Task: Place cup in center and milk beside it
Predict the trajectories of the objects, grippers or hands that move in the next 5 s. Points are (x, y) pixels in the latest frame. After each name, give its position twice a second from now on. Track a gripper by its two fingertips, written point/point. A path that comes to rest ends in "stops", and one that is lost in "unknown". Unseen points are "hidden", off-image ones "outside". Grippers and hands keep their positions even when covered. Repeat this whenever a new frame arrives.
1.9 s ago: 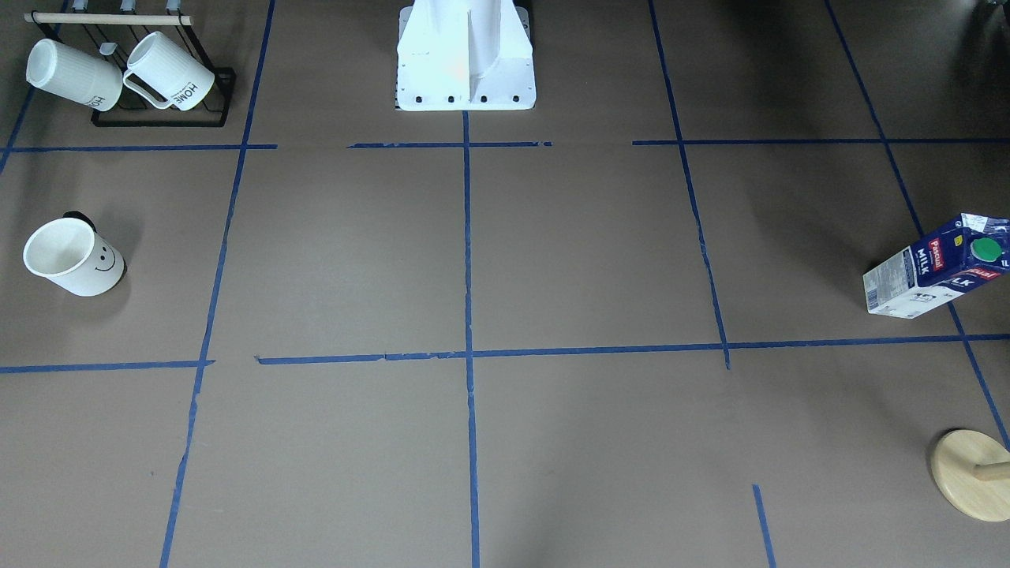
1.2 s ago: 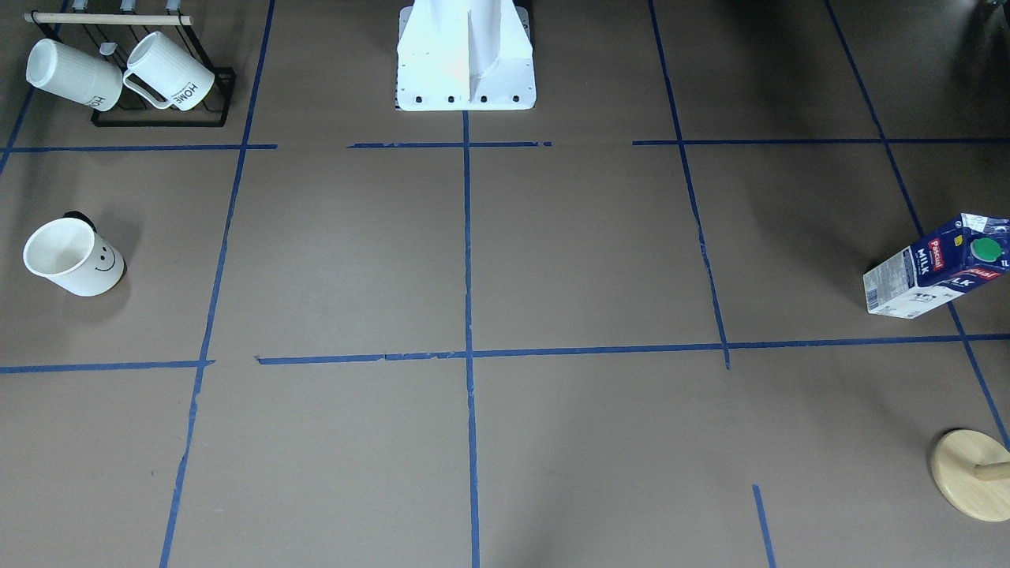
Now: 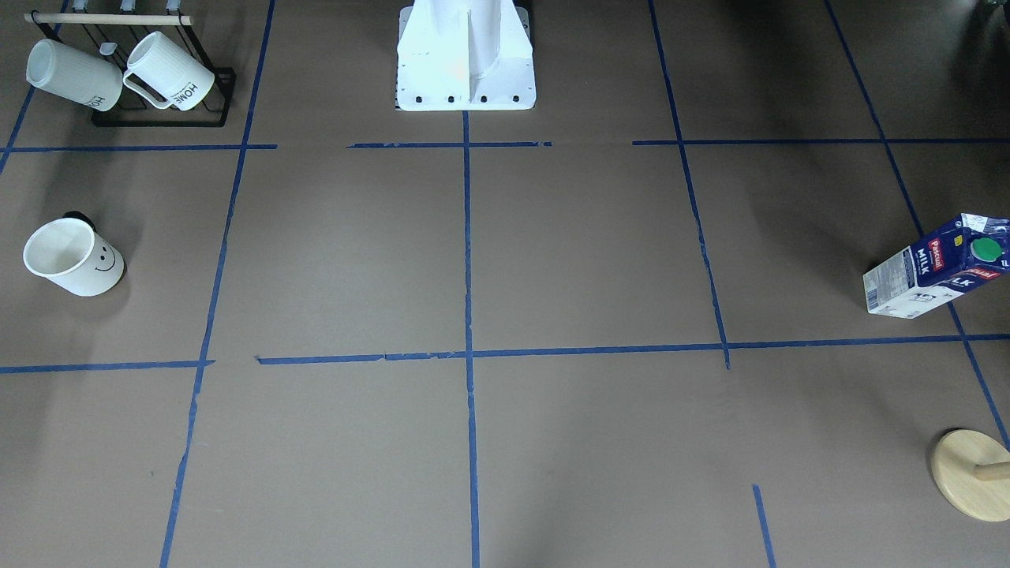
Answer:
white cup with black handle: (74, 256) (74, 256) (74, 256) (74, 256) (76, 256) (79, 257) (97, 256) (180, 260) (268, 267) (370, 284) (428, 300)
robot's right gripper: outside (31, 241)/outside (57, 244)/outside (70, 256)/(9, 266) (78, 262)/(19, 272) (61, 269)/(49, 271) (61, 266)/(57, 267) (110, 266)/(107, 266) (255, 270)/(251, 270) (365, 289)/(361, 289) (401, 297)/(398, 297)

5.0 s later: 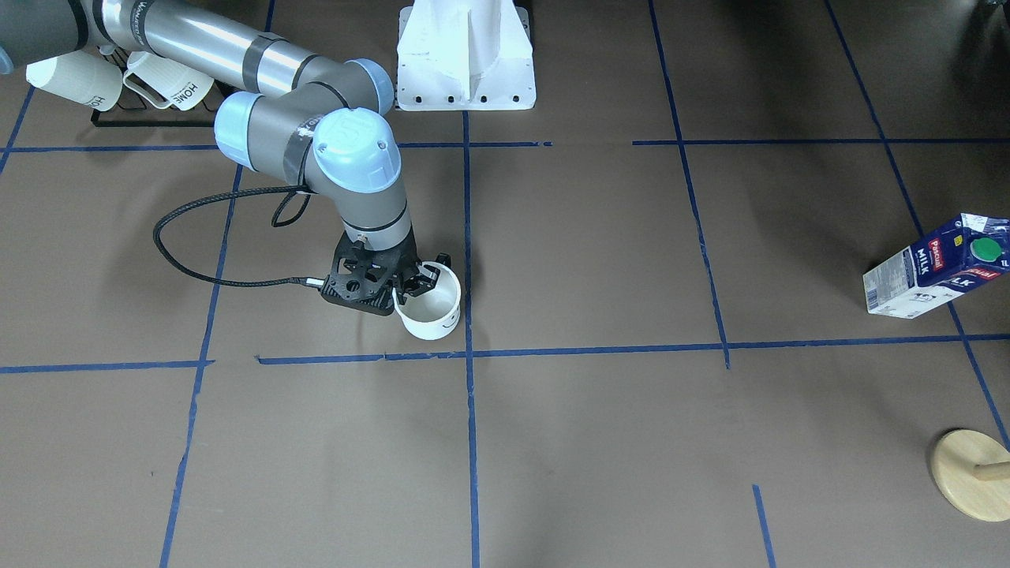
robot's left gripper: outside outside outside outside outside outside outside/(993, 223) outside/(994, 229) outside/(975, 230) outside/(969, 230) outside/(961, 232)
robot's right gripper: (401, 297)/(398, 297) (412, 302)/(409, 301) (425, 300)/(399, 293) (417, 274)/(355, 267) (277, 289)/(200, 291) (109, 297)/(24, 309) (30, 286)/outside stops

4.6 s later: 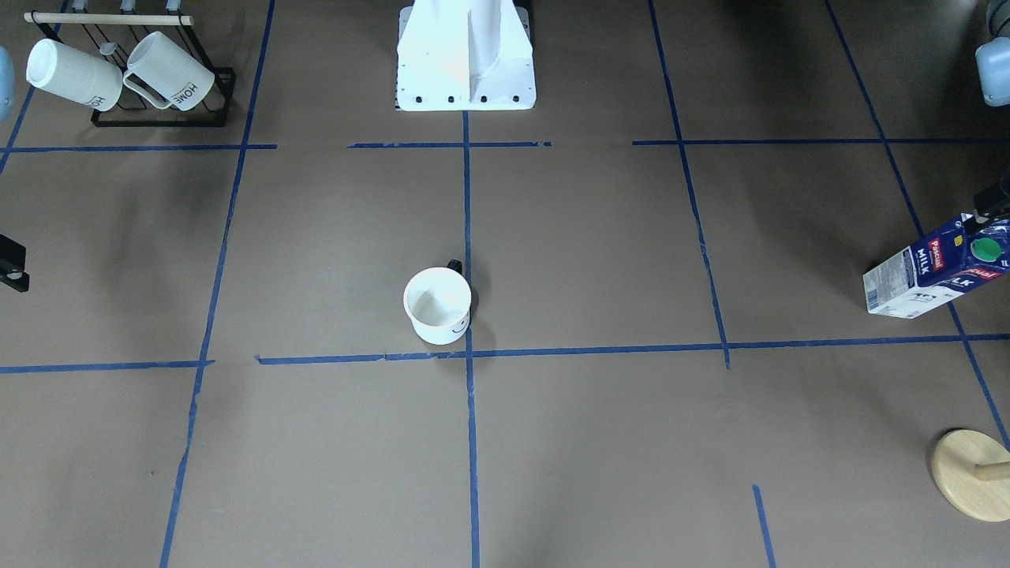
blue and white milk carton: (939, 268) (939, 268) (939, 268) (938, 268) (936, 268) (923, 273) (899, 282) (800, 287) (654, 289) (526, 290) (520, 288)
robot's left gripper: outside/(968, 230) outside/(959, 233) (1008, 244)/(950, 236) (994, 247)/(936, 238) (972, 249)/(939, 243) (965, 252)/(940, 247) (947, 257)/(921, 254) (788, 263)/(762, 262) (616, 259)/(588, 259) (536, 267)/(509, 267) (522, 265)/(495, 265)

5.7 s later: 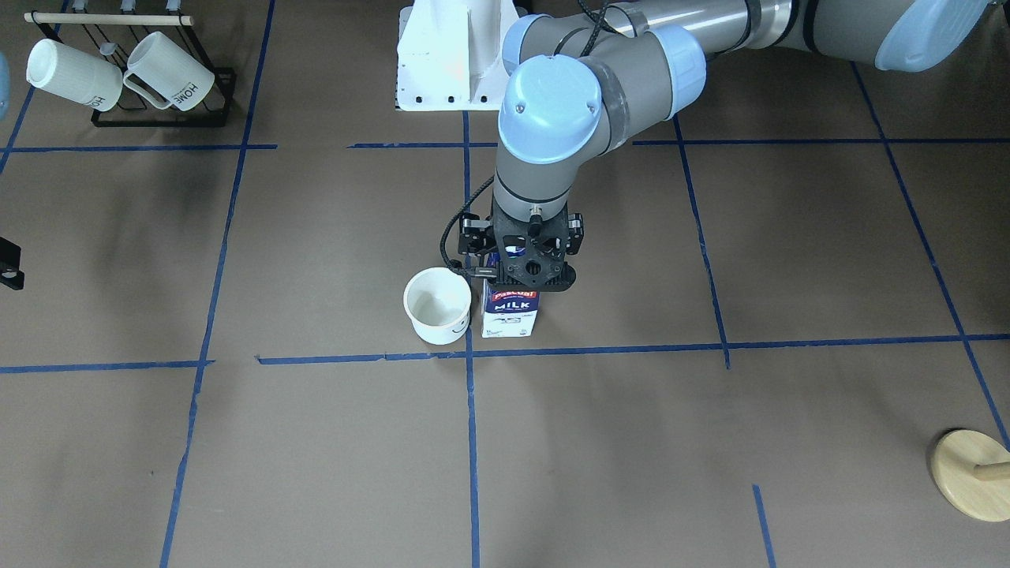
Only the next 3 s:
robot's left gripper: (540, 262)/(483, 262) (561, 230)/(491, 227) (756, 236)/(685, 222) (979, 239)/(904, 225) outside/(998, 190) outside outside
robot's right gripper: (21, 283)/outside (22, 282)/outside outside outside outside outside outside

